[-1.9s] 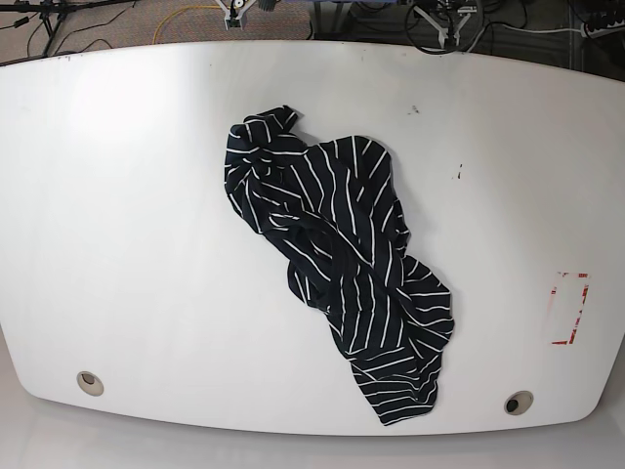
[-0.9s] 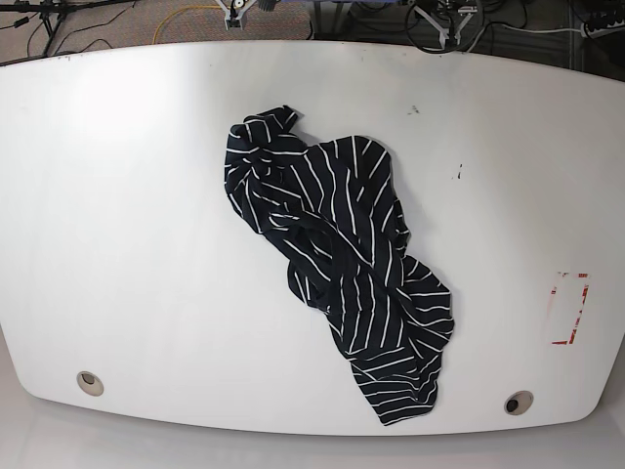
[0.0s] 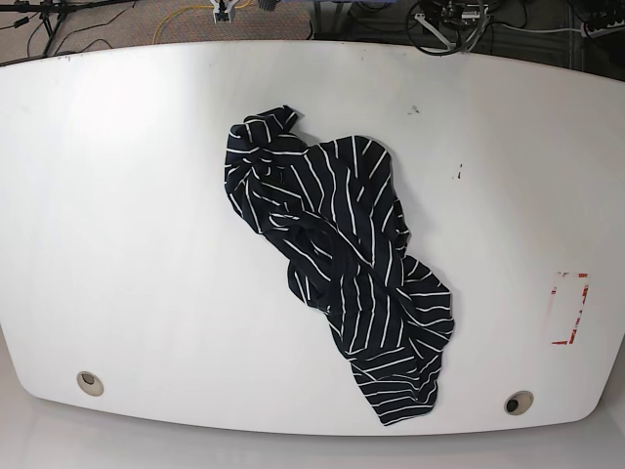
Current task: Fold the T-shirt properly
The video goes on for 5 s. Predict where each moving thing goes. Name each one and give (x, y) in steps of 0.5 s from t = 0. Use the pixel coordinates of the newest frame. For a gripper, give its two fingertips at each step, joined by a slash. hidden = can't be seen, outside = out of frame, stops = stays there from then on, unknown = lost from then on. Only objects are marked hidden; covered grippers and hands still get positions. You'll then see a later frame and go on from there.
robot's left gripper: (454, 33)/(435, 33) (448, 32)/(428, 31) (454, 31)/(435, 30) (484, 48)/(464, 46) (483, 43)/(463, 40) (490, 51)/(470, 49) (491, 21)/(471, 18) (474, 8)/(453, 4) outside outside outside

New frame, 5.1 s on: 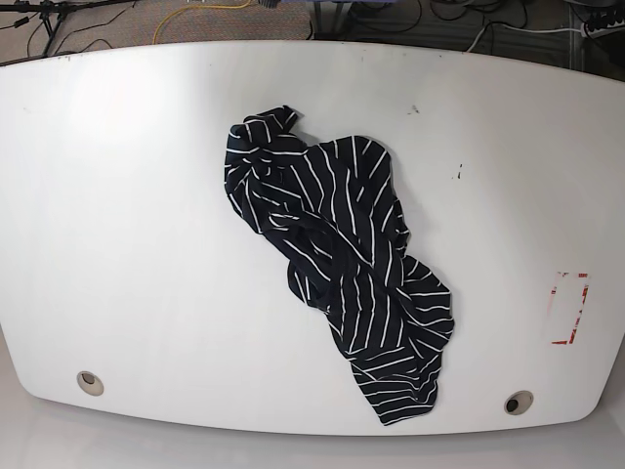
robot's left gripper: outside outside outside outside (505, 18)/(480, 14) (509, 40)/(483, 36) (511, 78)/(484, 75) (515, 122)/(488, 118) (510, 152)/(483, 149) (522, 172)/(472, 167) (525, 184)/(476, 180)
robot's right gripper: outside outside outside outside (225, 1)/(208, 5) (224, 21)/(207, 25) (222, 74)/(205, 78) (219, 139)/(201, 143) (233, 194)/(215, 200) (292, 205)/(250, 231) (306, 217)/(281, 237)

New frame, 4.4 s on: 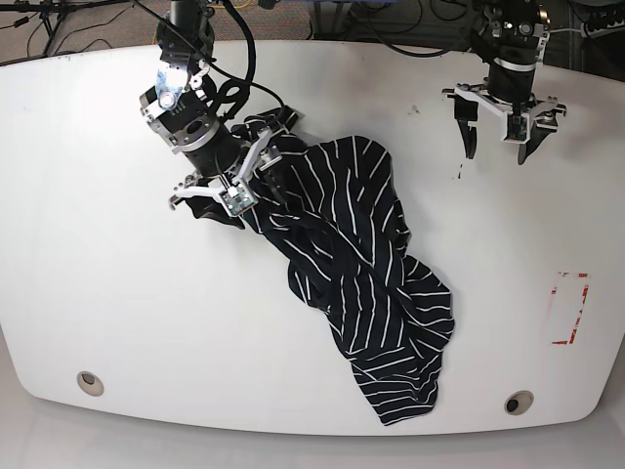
navy T-shirt with white stripes: (344, 257) (344, 257) (344, 257) (342, 257) (340, 258) (338, 259) (331, 274) (330, 277) (329, 277) (328, 277) (324, 280)
robot's left gripper: (519, 166)/(475, 161) (525, 184)/(476, 180) (526, 185)/(476, 181) (526, 185)/(477, 181) (527, 208)/(478, 205) (517, 240)/(470, 241) (511, 275)/(469, 281) (482, 301)/(442, 308) (451, 297)/(413, 304) (434, 297)/(416, 300) (427, 296)/(425, 296)
robot's right gripper: (283, 203)/(246, 225) (306, 218)/(279, 239) (306, 213)/(283, 232) (299, 224)/(296, 227) (293, 242)/(291, 244) (280, 299)/(278, 301) (265, 351)/(263, 353) (267, 349)/(264, 351) (266, 350)/(264, 352) (265, 351)/(263, 353) (240, 357)/(238, 359)

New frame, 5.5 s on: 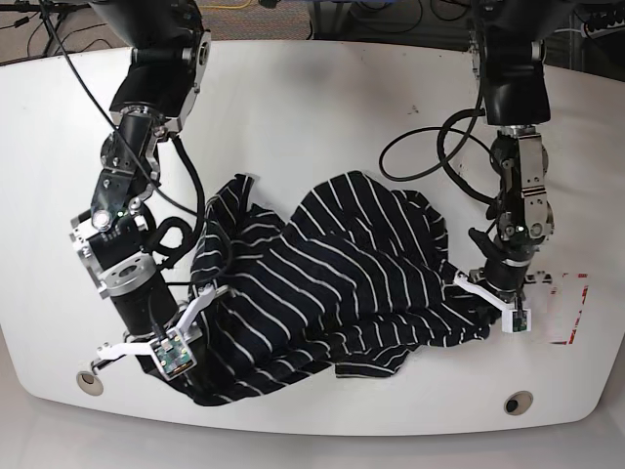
navy T-shirt with white stripes: (320, 290) (337, 330) (398, 399) (415, 418) (347, 347) (371, 274) (381, 241) (389, 219) (391, 212) stops
robot's left gripper: (484, 326)/(482, 326) (546, 384)/(544, 384) outside outside (562, 366)/(560, 367) (532, 234)/(531, 234) (529, 171)/(528, 171) (531, 144)/(530, 144) (546, 134)/(506, 131) (552, 146)/(515, 149) (579, 196)/(544, 202)
robot's right gripper: (195, 397)/(192, 398) (171, 446)/(168, 448) outside outside (139, 392)/(137, 393) (155, 277)/(153, 278) (176, 210)/(174, 211) (189, 179)/(187, 179) (191, 170)/(189, 171) (192, 164)/(189, 165) (196, 160)/(194, 161)

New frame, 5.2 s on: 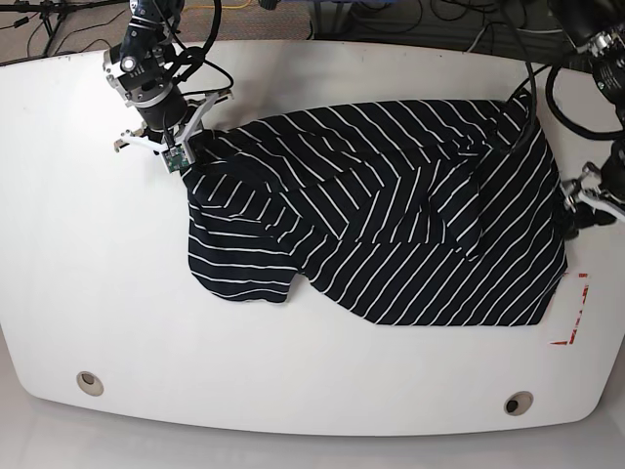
navy T-shirt with white stripes: (391, 209) (391, 209) (391, 209) (391, 209) (391, 209) (392, 212) (396, 231) (389, 297) (342, 372) (344, 395) (346, 419)
robot's left gripper: (600, 228)/(566, 240) (605, 269)/(574, 288) (587, 252)/(557, 270) (577, 257)/(548, 275) (539, 271)/(534, 273) (537, 268)/(536, 268) (543, 305)/(542, 305) (595, 381)/(594, 381) outside outside outside
robot's right gripper: (196, 163)/(194, 164) (198, 169)/(195, 170) (198, 174)/(196, 175) (198, 176)/(195, 177) (198, 179)/(196, 180) (197, 181)/(194, 182) (172, 228)/(170, 228) (117, 318)/(115, 319) (61, 422)/(59, 422) outside outside

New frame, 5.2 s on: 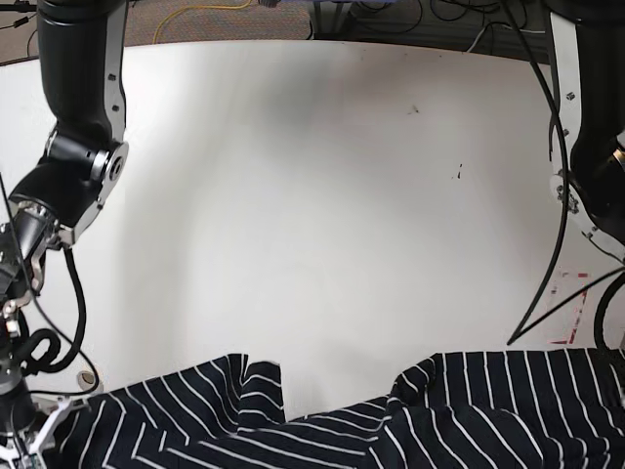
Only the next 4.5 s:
navy T-shirt with white stripes: (347, 428) (373, 306) (386, 208) (388, 165) (388, 154) stops
robot's left gripper: outside (612, 364)/(611, 364) (590, 258)/(589, 258) (580, 189)/(579, 189) (579, 165)/(578, 165) (597, 166)/(558, 171) (616, 202)/(577, 210) (615, 248)/(574, 255) (601, 261)/(561, 268) (598, 266)/(558, 274)
robot's right gripper: outside (74, 346)/(72, 347) (112, 233)/(109, 233) (138, 178)/(135, 178) (142, 147)/(140, 147) (152, 145)/(131, 150) (177, 140)/(144, 146) (189, 152)/(157, 159) (170, 190)/(138, 197) (162, 196)/(131, 199)

